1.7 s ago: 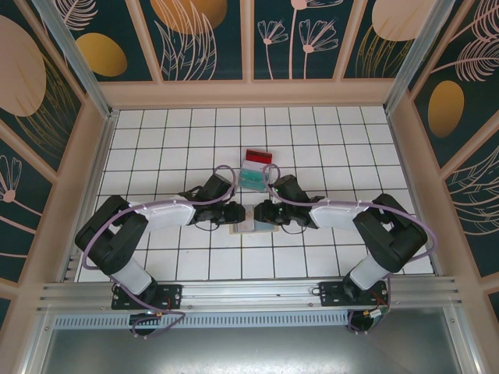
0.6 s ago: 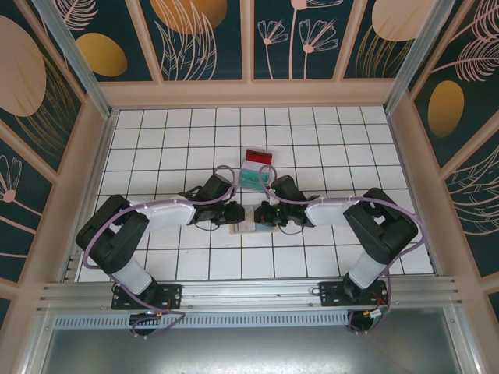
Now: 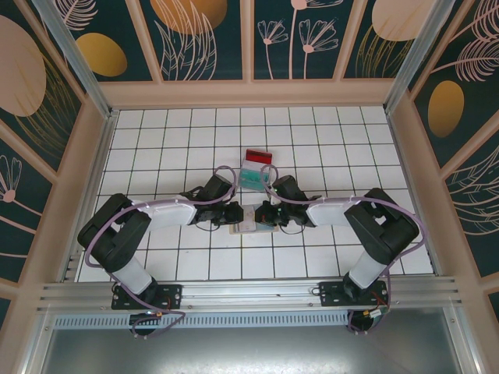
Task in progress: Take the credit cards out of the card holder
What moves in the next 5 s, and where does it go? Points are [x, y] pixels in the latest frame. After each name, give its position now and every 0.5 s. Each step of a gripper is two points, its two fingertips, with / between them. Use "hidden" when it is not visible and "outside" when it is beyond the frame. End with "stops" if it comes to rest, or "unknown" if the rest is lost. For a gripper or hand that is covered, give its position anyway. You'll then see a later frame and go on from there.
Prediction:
white patterned credit card: [247, 219] [256, 216] [265, 214] [273, 209] [269, 180] [259, 165] hidden hidden hidden [256, 168] [256, 168]
robot's left gripper: [240, 217]/[244, 216] [241, 216]/[244, 216] [241, 216]/[244, 216] [241, 216]/[244, 216] [230, 202]/[250, 199] [212, 187]/[238, 183] [198, 191]/[224, 185] [194, 195]/[220, 188] [191, 198]/[217, 190] [201, 199]/[224, 194] [222, 211]/[236, 209]
robot's right gripper: [254, 217]/[255, 217] [257, 217]/[257, 217] [265, 215]/[265, 215] [280, 209]/[280, 209] [279, 172]/[279, 172] [262, 160]/[262, 160] [258, 163]/[258, 163] [257, 166]/[258, 165] [259, 162]/[263, 156] [261, 166]/[269, 161] [268, 211]/[278, 210]

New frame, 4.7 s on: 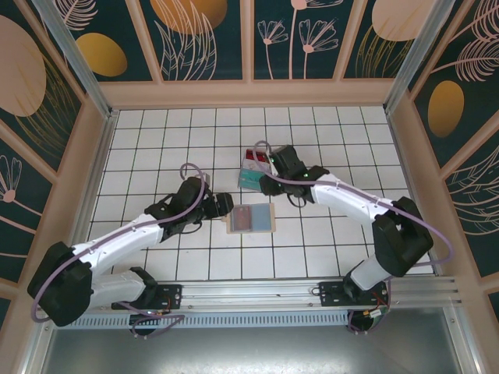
robot's left gripper: [211, 203]/[230, 199] [229, 216]/[243, 214] [233, 219]/[247, 217] [234, 221]/[248, 220] [239, 221]/[252, 221] [245, 218]/[260, 218] [259, 213]/[271, 214] [241, 210]/[250, 211] [233, 218]/[241, 218] stops
robot's right gripper: [264, 181]/[273, 178] [268, 216]/[277, 216] [265, 214]/[274, 215] [265, 215]/[274, 216] [265, 216]/[274, 216] [265, 216]/[273, 216] [270, 210]/[279, 211] [270, 206]/[276, 207] [256, 209]/[261, 210] [251, 213]/[254, 213] [249, 216]/[252, 217]

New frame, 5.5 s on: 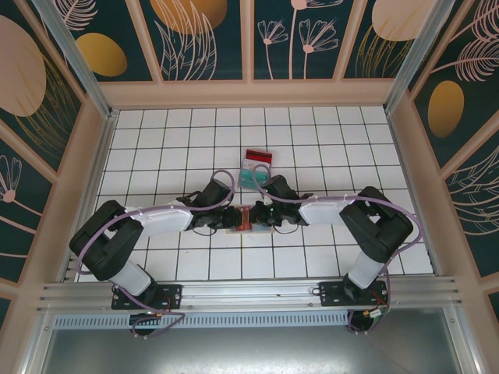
red credit card: [243, 219] [244, 219] [251, 217] [262, 213] [269, 188] hidden hidden hidden hidden hidden [258, 157]
robot's left gripper: [235, 220]/[242, 219] [235, 220]/[239, 220] [235, 220]/[239, 220] [235, 220]/[239, 220] [235, 219]/[238, 219] [227, 207]/[243, 206] [210, 202]/[236, 199] [205, 203]/[231, 200] [204, 206]/[229, 202] stops
robot's right gripper: [248, 217]/[250, 218] [250, 217]/[250, 217] [256, 217]/[256, 217] [269, 212]/[269, 212] [272, 185]/[272, 185] [267, 154]/[268, 154] [259, 159]/[260, 159] [259, 157]/[259, 157] [259, 157]/[259, 157] [262, 154]/[264, 150] [265, 148]/[268, 143]

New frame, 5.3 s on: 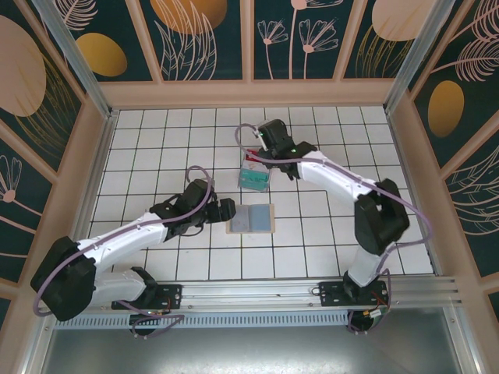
robot's left gripper: [212, 208]/[233, 205] [231, 210]/[246, 209] [237, 216]/[251, 216] [234, 222]/[248, 221] [234, 222]/[249, 222] [238, 223]/[253, 223] [243, 219]/[258, 220] [255, 217]/[267, 218] [244, 217]/[254, 218] [232, 222]/[239, 222] [231, 220]/[239, 220]
robot's right gripper: [268, 149]/[273, 145] [272, 202]/[279, 201] [268, 218]/[274, 217] [268, 219]/[273, 219] [268, 219]/[273, 219] [267, 219]/[273, 219] [267, 219]/[272, 219] [267, 218]/[274, 218] [267, 209]/[274, 209] [250, 210]/[254, 210] [246, 213]/[251, 212]

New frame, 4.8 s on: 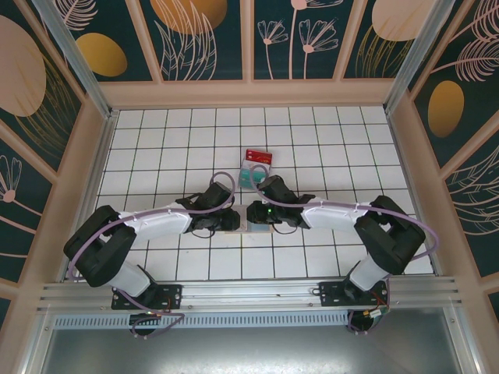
white patterned credit card: [239, 219] [239, 219] [240, 219] [240, 219] [243, 218] [244, 218] [244, 218] [248, 218] [265, 210] [266, 178] [261, 165]
robot's left gripper: [231, 221]/[239, 221] [231, 222]/[239, 222] [232, 222]/[240, 222] [232, 222]/[239, 222] [232, 222]/[238, 222] [232, 222]/[238, 222] [232, 222]/[239, 222] [232, 222]/[239, 222] [232, 222]/[239, 222] [226, 212]/[243, 211] [212, 200]/[237, 196]
robot's right gripper: [247, 213]/[252, 213] [245, 214]/[250, 214] [245, 218]/[249, 218] [246, 219]/[247, 219] [250, 219]/[251, 219] [250, 217]/[254, 218] [249, 218]/[251, 218] [255, 218]/[256, 218] [270, 210]/[270, 210] [271, 171]/[271, 171] [267, 155]/[267, 155]

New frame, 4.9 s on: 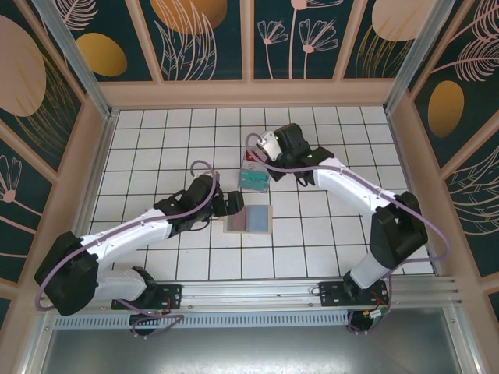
robot's left gripper: [216, 201]/[241, 198] [206, 202]/[231, 197] [204, 204]/[229, 199] [203, 205]/[228, 199] [210, 205]/[234, 200] [222, 211]/[240, 208] [228, 220]/[245, 218] [230, 221]/[247, 220] [234, 221]/[251, 221] [238, 220]/[255, 220] [243, 214]/[260, 215]
robot's right gripper: [270, 159]/[270, 159] [259, 164]/[259, 164] [260, 167]/[261, 165] [265, 162]/[269, 156] [268, 156]/[276, 151] [272, 204]/[279, 204] [266, 216]/[271, 216] stops

